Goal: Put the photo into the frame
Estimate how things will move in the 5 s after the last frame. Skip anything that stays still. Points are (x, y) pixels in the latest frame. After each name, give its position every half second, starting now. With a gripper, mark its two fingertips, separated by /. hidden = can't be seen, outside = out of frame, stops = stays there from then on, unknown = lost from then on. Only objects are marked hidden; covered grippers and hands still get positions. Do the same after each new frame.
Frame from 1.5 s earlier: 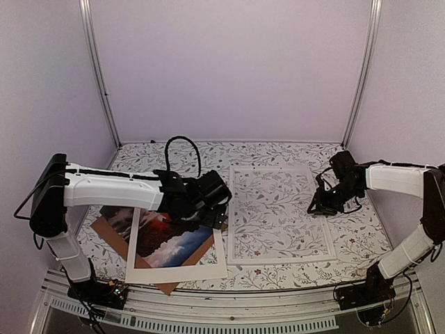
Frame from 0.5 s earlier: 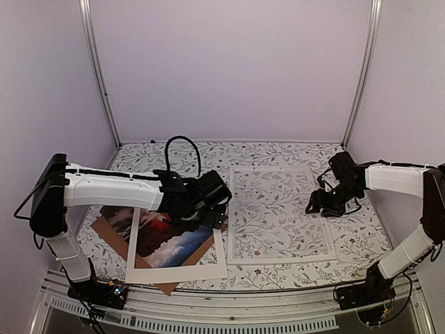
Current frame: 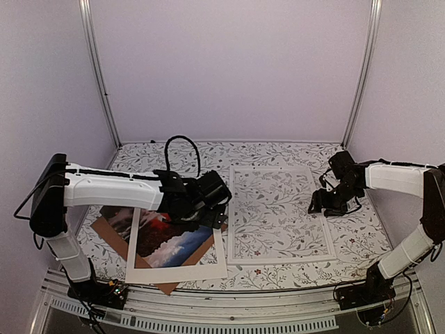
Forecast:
white picture frame: (276, 214) (276, 214) (277, 214) (277, 214) (278, 213) (284, 212) (289, 212) stops
robot's left gripper: (188, 210)/(218, 217) (187, 210)/(217, 217) (180, 203)/(209, 209) (147, 202)/(173, 200) (131, 215)/(155, 209) (127, 219)/(151, 211) (127, 224)/(148, 216) (130, 226)/(147, 218) (133, 225)/(145, 219) (136, 224)/(145, 219) (141, 219)/(150, 213)
robot's right gripper: (309, 211)/(325, 214) (310, 203)/(325, 206) (315, 191)/(331, 194) (316, 192)/(327, 195) (321, 196)/(330, 199) (323, 184)/(337, 188) (243, 183)/(258, 182) (213, 218)/(227, 217) (210, 215)/(222, 214) (209, 213)/(221, 213) (210, 210)/(222, 211)

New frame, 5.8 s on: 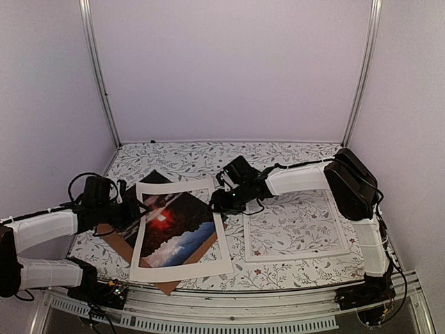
robot's left gripper: (141, 216)/(150, 210) (139, 223)/(148, 217) (141, 228)/(149, 222) (141, 228)/(149, 221) (141, 226)/(150, 222) (141, 226)/(151, 223) (142, 226)/(148, 224) (143, 220)/(149, 219) (133, 221)/(150, 217) (127, 230)/(148, 224) (129, 228)/(145, 224)

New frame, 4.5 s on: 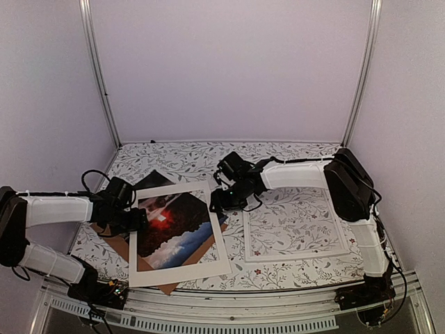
white mat board: (176, 232) (178, 232) (179, 232) (181, 232) (184, 231) (188, 227) (188, 226) (188, 220) (201, 206) (239, 197) (276, 201)
robot's left gripper: (127, 230)/(148, 224) (129, 228)/(145, 224) (135, 227)/(144, 225) (138, 227)/(141, 226) (141, 230)/(145, 229) (149, 230)/(152, 229) (149, 226)/(154, 225) (145, 215)/(150, 213) (144, 193)/(151, 191) (152, 186)/(162, 184) (155, 187)/(166, 186)
robot's right gripper: (211, 210)/(224, 209) (207, 211)/(221, 209) (207, 211)/(221, 209) (207, 211)/(221, 209) (209, 210)/(223, 208) (216, 209)/(225, 207) (221, 207)/(224, 206) (220, 202)/(221, 202) (229, 195)/(229, 195) (275, 180)/(275, 180) (316, 187)/(316, 187)

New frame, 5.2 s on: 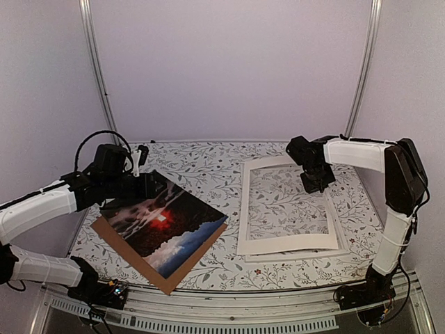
robot's left gripper: (156, 188)/(167, 186) (160, 191)/(170, 189) (162, 192)/(172, 190) (163, 193)/(173, 191) (163, 193)/(173, 192) (163, 194)/(173, 193) (163, 195)/(173, 194) (164, 198)/(176, 196) (159, 200)/(176, 198) (160, 204)/(178, 202) (162, 207)/(179, 204)
robot's right gripper: (322, 186)/(322, 185) (329, 183)/(329, 182) (325, 183)/(325, 183) (325, 185)/(325, 185) (322, 187)/(323, 187) (320, 188)/(323, 186) (317, 190)/(327, 184) (321, 187)/(344, 185) (318, 197)/(338, 200) (300, 218)/(322, 221) (296, 237)/(319, 241)

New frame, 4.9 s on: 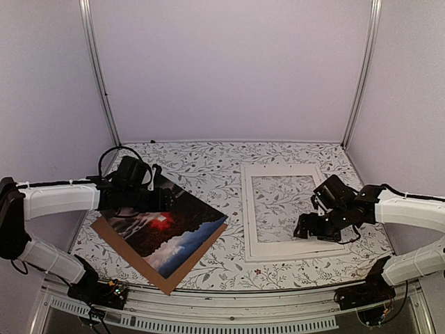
sunset photo: (163, 221) (163, 221) (163, 221) (163, 221) (163, 221) (163, 221) (163, 220) (166, 217) (169, 215) (171, 213) (169, 211)
brown backing board: (161, 232) (161, 232) (161, 232) (161, 232) (161, 232) (161, 232) (162, 232) (168, 227) stops
robot's left gripper: (162, 206)/(179, 204) (162, 207)/(180, 204) (162, 207)/(180, 204) (160, 207)/(179, 204) (138, 221)/(161, 215) (124, 231)/(146, 220) (118, 239)/(137, 223) (127, 233)/(141, 216) (131, 228)/(140, 215) (134, 220)/(140, 209) (137, 212)/(141, 205)
robot's right gripper: (295, 234)/(318, 237) (296, 242)/(319, 245) (294, 243)/(318, 246) (287, 234)/(311, 237) (238, 210)/(263, 207) (209, 212)/(230, 206) (206, 216)/(225, 211) (206, 217)/(222, 213) (210, 218)/(224, 215) stops

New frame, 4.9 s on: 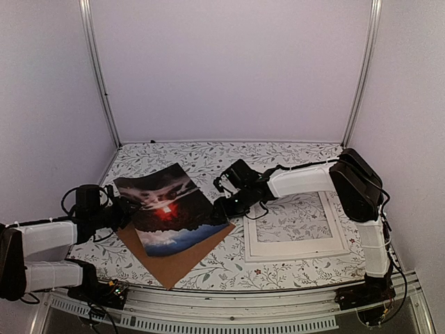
sunset photo: (169, 212) (169, 210) (162, 191) (166, 180) (182, 177) (197, 175) (202, 175) (206, 175) (211, 168) (252, 175) (284, 192)
robot's left gripper: (137, 213)/(141, 205) (141, 213)/(142, 211) (141, 193)/(141, 193) (145, 167)/(145, 167) (166, 161)/(166, 161) (182, 156)/(182, 156) (189, 156)/(190, 156) (191, 159)/(194, 155) (172, 144)/(185, 124) (162, 140)/(176, 123) (165, 149)/(180, 133)
robot's right gripper: (211, 219)/(223, 217) (211, 220)/(223, 218) (216, 212)/(234, 208) (191, 182)/(214, 173) (168, 193)/(194, 177) (175, 195)/(200, 179) (193, 190)/(208, 179) (203, 185)/(204, 184) (230, 178)/(230, 178) (311, 166)/(311, 166) (319, 205)/(319, 205)

